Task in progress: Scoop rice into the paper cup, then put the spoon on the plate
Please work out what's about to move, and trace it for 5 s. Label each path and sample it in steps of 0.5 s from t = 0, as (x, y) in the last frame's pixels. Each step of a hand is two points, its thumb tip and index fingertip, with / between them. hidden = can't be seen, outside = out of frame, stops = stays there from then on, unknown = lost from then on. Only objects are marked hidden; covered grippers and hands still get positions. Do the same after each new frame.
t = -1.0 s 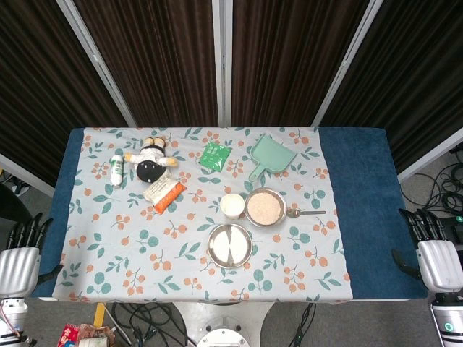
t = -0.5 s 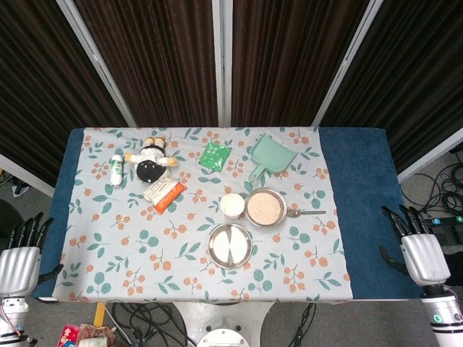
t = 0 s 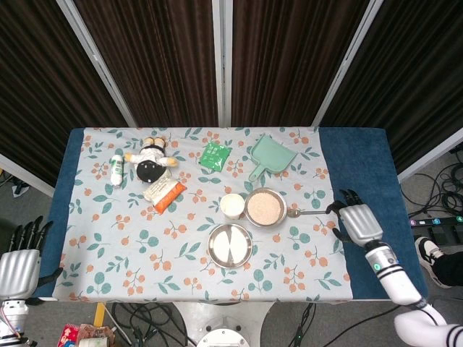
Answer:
metal spoon: (305, 213) (305, 213) (305, 213) (305, 213) (307, 211) (304, 207) (288, 205) (273, 203) (267, 203) (276, 203) (272, 193)
left hand: (62, 269)/(53, 221) (63, 269)/(54, 222) (63, 269)/(54, 222) (63, 270)/(54, 223) (63, 269)/(53, 222) (62, 269)/(52, 222) (60, 270)/(49, 223) (57, 270)/(46, 223) stops
right hand: (333, 229)/(327, 211) (316, 221)/(311, 208) (312, 217)/(307, 207) (312, 216)/(308, 210) (314, 213)/(311, 208) (312, 210)/(308, 205) (294, 208)/(288, 203) (279, 205)/(273, 199) (272, 204)/(265, 197) (284, 205)/(278, 200) (282, 195)/(275, 189)

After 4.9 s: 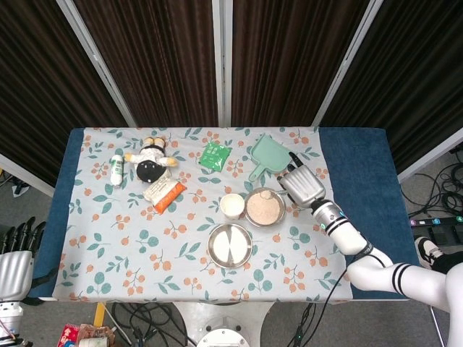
metal spoon: (278, 192) (250, 197) (239, 200) hidden (237, 202) (240, 204) (238, 215) (233, 235) (230, 242) stops
left hand: (57, 269)/(46, 222) (55, 273)/(43, 226) (54, 273)/(42, 226) (55, 274)/(43, 227) (55, 274)/(43, 227) (55, 273)/(43, 226) (55, 273)/(42, 226) (53, 274)/(40, 227) (53, 276)/(40, 230) (54, 274)/(41, 227) (61, 269)/(49, 222)
right hand: (288, 194)/(281, 188) (257, 198)/(249, 191) (246, 202)/(238, 196) (248, 191)/(243, 184) (252, 187)/(249, 179) (251, 199)/(243, 194) (245, 213)/(238, 206) (237, 232)/(227, 224) (233, 240)/(222, 232) (243, 234)/(232, 218) (331, 231)/(325, 199)

